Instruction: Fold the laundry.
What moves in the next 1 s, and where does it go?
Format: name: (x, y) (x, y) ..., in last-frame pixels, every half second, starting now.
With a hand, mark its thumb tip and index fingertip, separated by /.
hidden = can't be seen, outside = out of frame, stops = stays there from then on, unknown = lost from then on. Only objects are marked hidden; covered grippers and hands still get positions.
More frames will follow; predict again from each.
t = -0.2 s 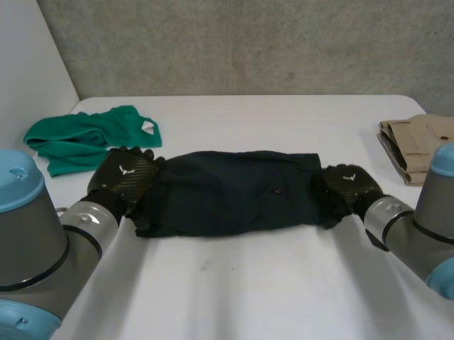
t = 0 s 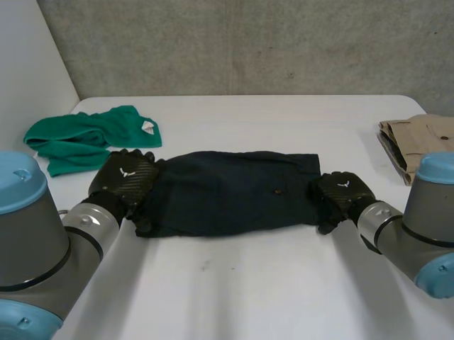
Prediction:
dark navy shorts: (228, 193) (234, 193) (241, 191)
right robot hand: (321, 229)/(309, 190) (324, 214)/(312, 183) (338, 198)/(328, 173)

